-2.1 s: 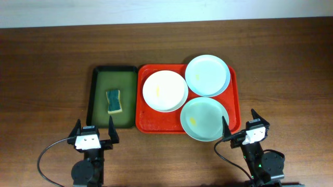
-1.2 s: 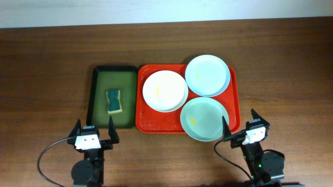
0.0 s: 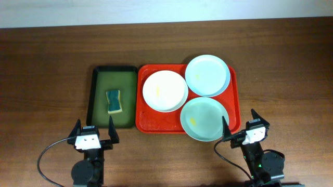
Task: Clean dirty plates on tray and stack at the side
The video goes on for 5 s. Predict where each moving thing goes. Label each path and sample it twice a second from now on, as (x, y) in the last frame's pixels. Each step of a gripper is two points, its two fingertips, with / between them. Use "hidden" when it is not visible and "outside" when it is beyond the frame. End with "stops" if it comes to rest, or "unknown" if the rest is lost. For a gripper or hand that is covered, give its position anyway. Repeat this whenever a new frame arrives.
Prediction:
white plate: (165, 91) (165, 91) (165, 91) (165, 91) (165, 91) (165, 91) (165, 91) (162, 95) (160, 98) stops
robot's left gripper: (80, 120)/(109, 116) (84, 118)/(113, 117) (77, 106)/(111, 109) (112, 101)/(112, 101) (103, 95)/(122, 94) (106, 95)/(121, 92) (108, 97)/(123, 94) (108, 97)/(123, 94) (108, 97)/(123, 94) (112, 101)/(119, 100) (110, 103)/(117, 101)
robot's right gripper: (224, 117)/(250, 110) (224, 117)/(250, 110) (224, 117)/(250, 110) (224, 117)/(250, 110) (223, 118)/(249, 109) (203, 87)/(211, 88) (187, 92)/(189, 92) (179, 97)/(187, 97) (183, 95)/(184, 95) (184, 97)/(184, 97) (184, 97)/(185, 97)

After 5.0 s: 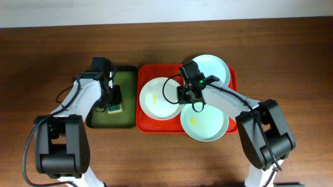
green and yellow sponge: (114, 101) (113, 94) (113, 79) (119, 82) (117, 91) (151, 94) (152, 96) (157, 97) (151, 91) (153, 96) (163, 100)
robot's left gripper: (109, 103)/(117, 101) (114, 104)/(114, 104) (115, 83)/(115, 83) (117, 83)/(117, 83) (116, 90)/(116, 90) (152, 93)/(152, 93) (152, 95)/(152, 95) (157, 98)/(157, 98) (153, 88)/(153, 88) (157, 97)/(157, 97) (152, 99)/(152, 99)

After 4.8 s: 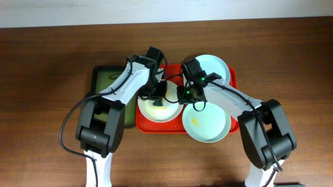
green and yellow sponge: (159, 98) (169, 102) (143, 88) (127, 94) (111, 101) stops
white plate: (160, 101) (161, 100) (161, 100) (161, 100) (161, 100) (161, 100) (160, 85) (144, 70) (126, 55) (107, 39) (132, 60)
robot's left gripper: (161, 99)/(161, 99) (164, 100)/(164, 100) (138, 83)/(138, 83) (102, 91)/(102, 91) (104, 100)/(116, 99) (90, 80)/(115, 77) (77, 75)/(105, 72) (69, 73)/(99, 70) stops
robot's right gripper: (183, 99)/(183, 99) (183, 98)/(183, 98) (176, 99)/(188, 98) (177, 99)/(186, 98) (177, 99)/(186, 98) (183, 99)/(183, 99) (186, 84)/(186, 84) (156, 68)/(156, 68) (135, 38)/(135, 38) (127, 30)/(127, 30) (155, 52)/(155, 52)

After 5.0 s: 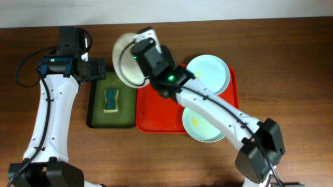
white plate: (132, 60) (215, 58) (249, 81) (264, 93) stops
pale green plate: (207, 120) (207, 120) (207, 120) (207, 120) (207, 120) (207, 120) (186, 117) (171, 110) (170, 105) stops
robot's right gripper: (155, 52)/(155, 52) (240, 65)/(240, 65) (291, 97)/(291, 97) (284, 102)/(289, 105) (239, 111)/(255, 114) (224, 112)/(231, 110) (210, 116)/(210, 116) (188, 113)/(188, 113) (188, 107)/(200, 109) (191, 109)/(203, 111) (192, 108)/(197, 108)

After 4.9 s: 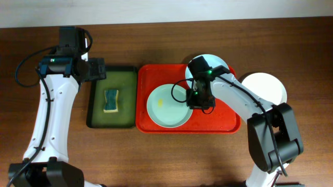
green and yellow sponge: (111, 101) (111, 101) (111, 101) (111, 101) (111, 101) (111, 101) (113, 88) (115, 74) (111, 69) (110, 81) (120, 94)
robot's left gripper: (69, 74)/(98, 70) (69, 74)/(98, 70) (69, 74)/(98, 70) (83, 87)/(110, 84) (93, 90)/(107, 89) (109, 100)/(117, 99) (113, 102)/(113, 102) (109, 74)/(109, 74) (111, 70)/(111, 70) (108, 81)/(108, 81) (120, 92)/(120, 92)
robot's right gripper: (191, 108)/(196, 108) (193, 107)/(194, 107) (193, 105)/(194, 106) (192, 104)/(194, 104) (193, 104)/(193, 104) (193, 104)/(193, 104) (193, 104)/(193, 104) (191, 106)/(195, 106) (191, 106)/(195, 106) (193, 106)/(193, 106) (189, 104)/(189, 104)

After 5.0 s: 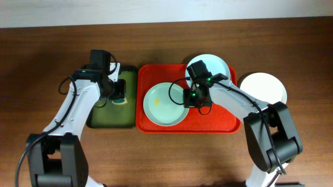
green and yellow sponge: (120, 94) (135, 97) (149, 101) (160, 103) (152, 102) (151, 102) (152, 104) (160, 104) (109, 101) (111, 106) (111, 106)
robot's left gripper: (120, 92)/(120, 92) (143, 89)/(143, 89) (154, 101)/(154, 101) (159, 100)/(159, 100) (155, 100)/(155, 100) (171, 111)/(171, 111) (154, 104)/(154, 104) (164, 106)/(164, 106) (110, 99)/(110, 99) (102, 94)/(117, 92) (45, 84)/(71, 68)
robot's right gripper: (189, 104)/(189, 104) (186, 105)/(187, 105) (186, 105)/(186, 105) (187, 106)/(188, 106) (188, 111)/(188, 111) (188, 111)/(188, 111) (188, 111)/(188, 111) (187, 110)/(190, 110) (183, 110)/(193, 110) (182, 111)/(195, 110) (183, 111)/(191, 111)

